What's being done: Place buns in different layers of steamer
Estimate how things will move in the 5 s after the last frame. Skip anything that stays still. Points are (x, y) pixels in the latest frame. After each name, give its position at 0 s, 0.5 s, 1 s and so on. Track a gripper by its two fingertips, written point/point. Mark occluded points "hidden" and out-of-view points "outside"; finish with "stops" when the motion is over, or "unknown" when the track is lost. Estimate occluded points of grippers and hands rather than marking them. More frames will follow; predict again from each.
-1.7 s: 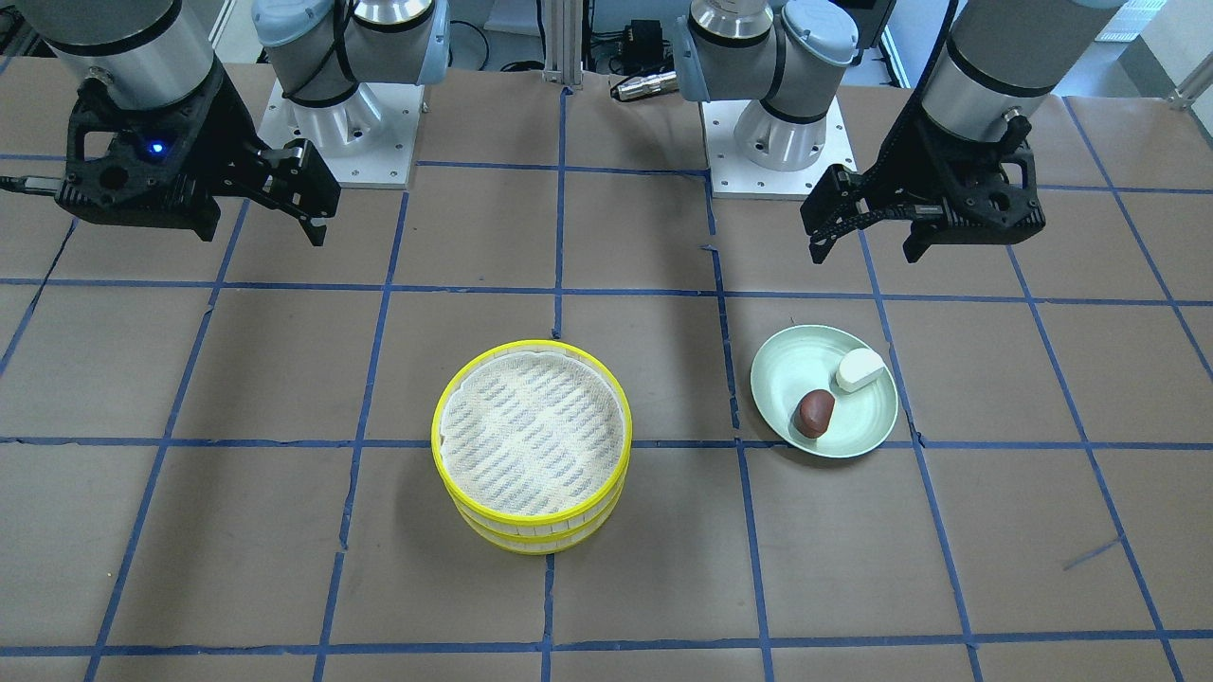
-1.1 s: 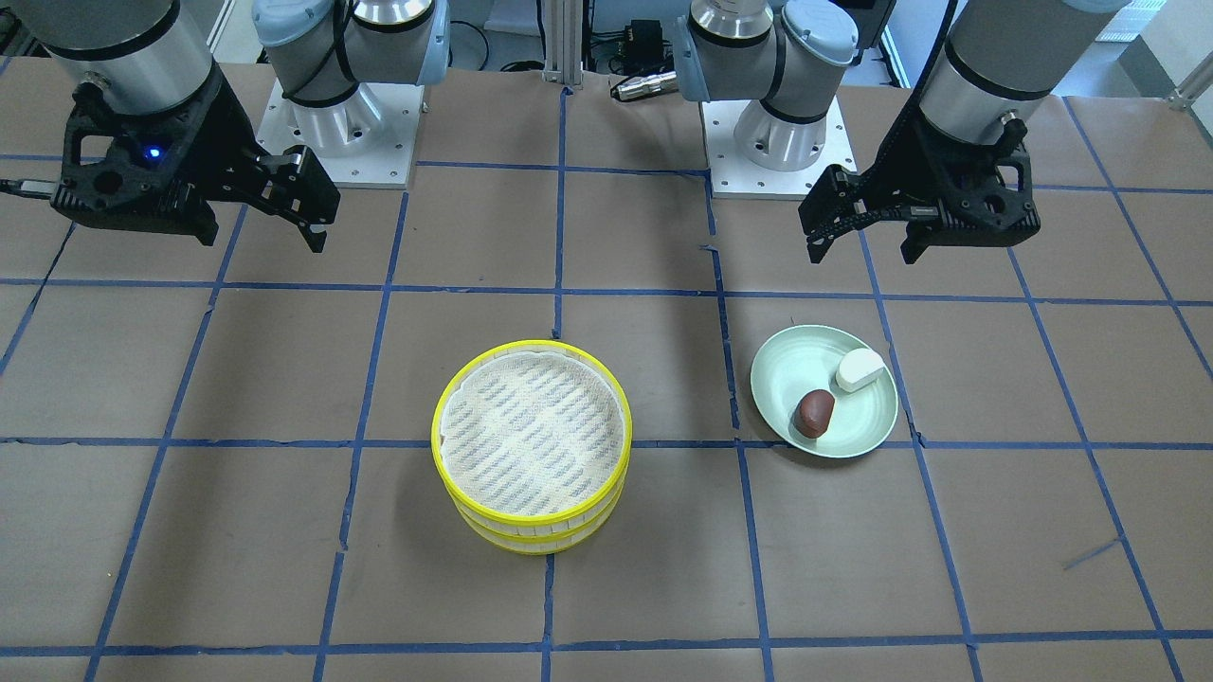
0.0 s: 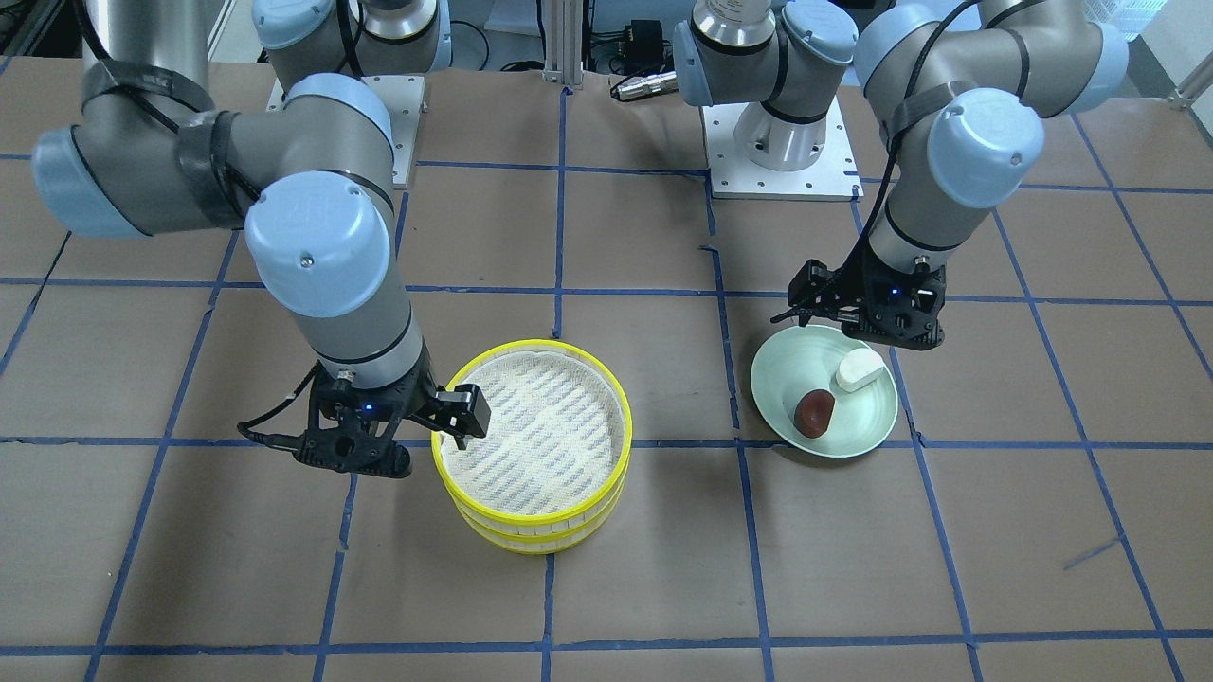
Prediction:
yellow steamer layer with cloth liner: (533, 438) (533, 438) (534, 438) (520, 437) (455, 434) (390, 431) (328, 426) (304, 426) (305, 427) (305, 428) (331, 431)
white bun: (859, 369) hidden hidden hidden hidden hidden (853, 404) (768, 423) (627, 455) (552, 474) (517, 477)
robot's left gripper: (877, 342)/(806, 329) (886, 361)/(820, 346) (898, 372)/(833, 353) (893, 377)/(830, 358) (880, 375)/(833, 359) (862, 366)/(858, 365) (881, 382)/(877, 382) (771, 405)/(767, 404) (607, 446)/(603, 445) (544, 456)/(521, 457) (617, 440)/(547, 443)
robot's right gripper: (466, 446)/(385, 435) (476, 451)/(400, 442) (469, 453)/(411, 443) (445, 441)/(435, 439) (419, 399)/(411, 398) (282, 406)/(273, 405) (196, 400)/(187, 399) (197, 412)/(188, 411) (201, 413)/(192, 412) (203, 412)/(194, 411) (212, 409)/(203, 408)

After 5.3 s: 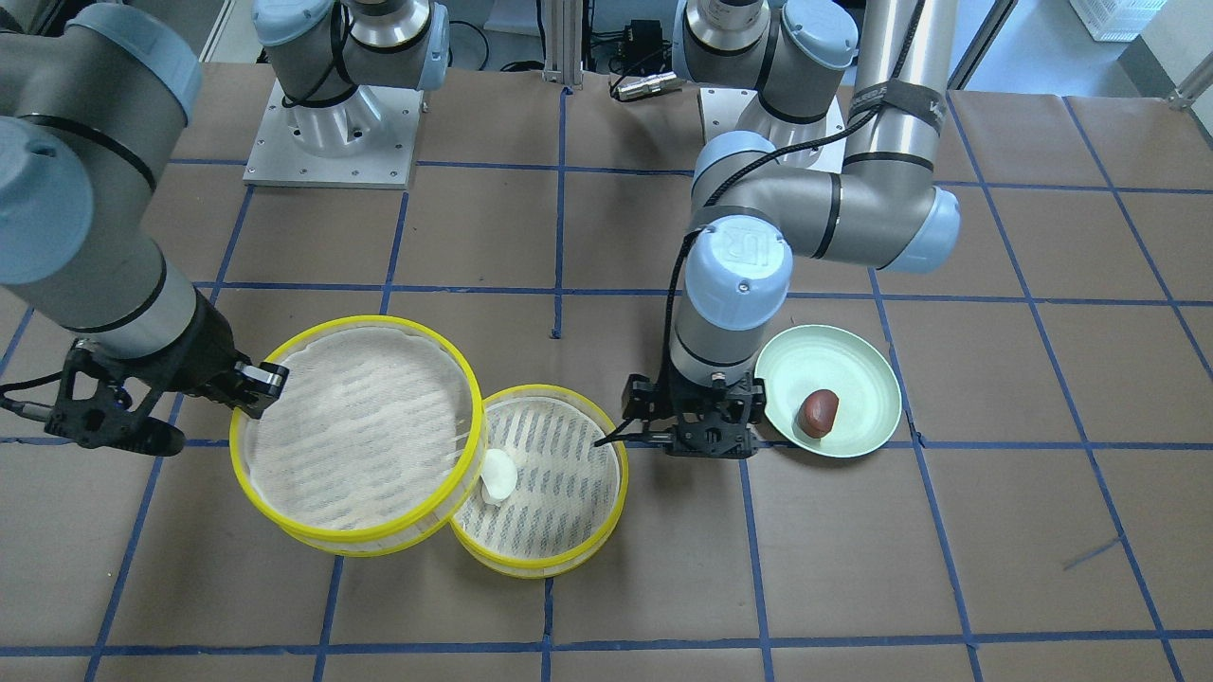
yellow steamer layer with cloth liner: (358, 434) (446, 444) (507, 452) (517, 457) (524, 460) stops
brown bun: (815, 411) (815, 411) (815, 411) (815, 411) (815, 411) hidden hidden (747, 396) (653, 382) (589, 413) (536, 432)
robot's left gripper: (717, 428)/(645, 425) (838, 383)/(769, 381) (847, 391)/(781, 383) (845, 409)/(781, 401) (833, 414)/(796, 409) (838, 403)/(830, 402) (799, 395)/(792, 394) (742, 384)/(735, 383) (649, 349)/(642, 346) (596, 389)/(589, 385) (541, 436)/(534, 431)
robot's right gripper: (257, 408)/(249, 406) (382, 413)/(374, 411) (427, 430)/(419, 428) (431, 432)/(424, 430) (434, 430)/(427, 428) (450, 426)/(443, 424) (442, 427)/(435, 425) (441, 426)/(434, 423) (450, 425)/(425, 416) (384, 415)/(306, 393) (307, 311)/(211, 292)

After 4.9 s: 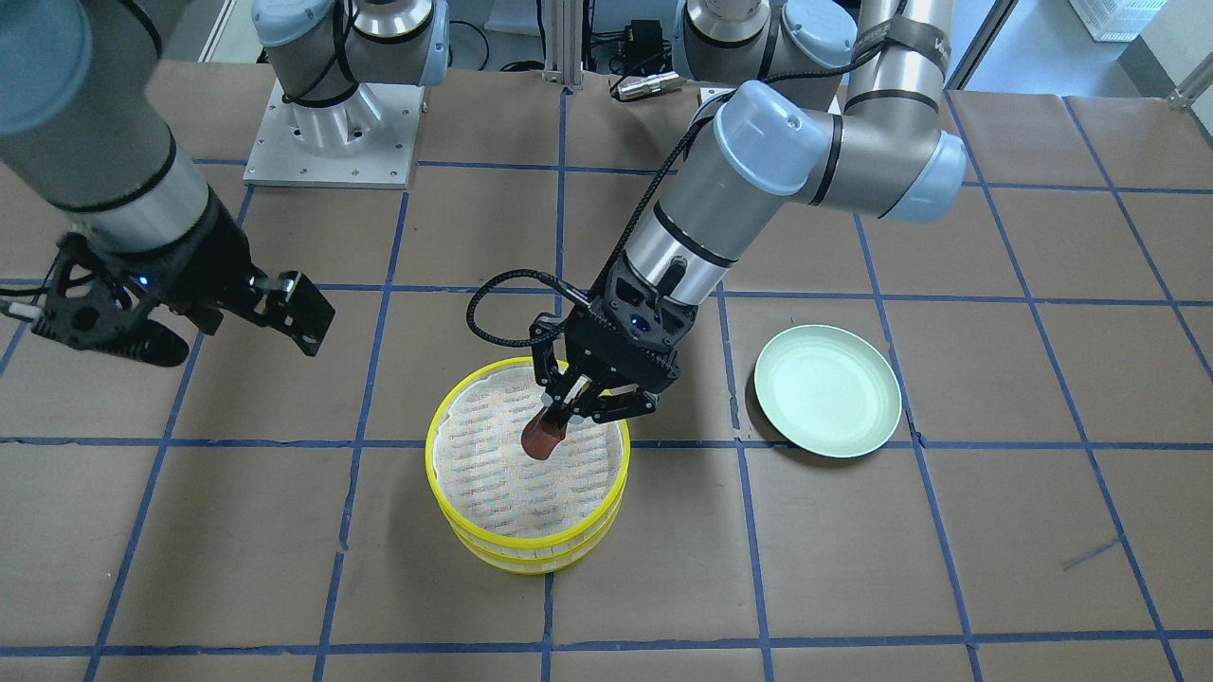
brown bun: (542, 436) (521, 421) (517, 431) (551, 478) (578, 483) stops
robot's left gripper: (551, 429)/(544, 425) (551, 450)/(510, 423) (574, 452)/(500, 405) (570, 448)/(498, 399) (606, 445)/(532, 388) (710, 346)/(629, 301) (853, 262)/(769, 241) (900, 245)/(814, 237) (903, 240)/(816, 232) (877, 241)/(792, 228) (870, 241)/(786, 226)
robot's right gripper: (314, 347)/(221, 327) (316, 248)/(216, 234) (328, 247)/(228, 238) (332, 244)/(232, 239) (332, 243)/(232, 238) (332, 242)/(232, 237) (339, 241)/(239, 236) stops

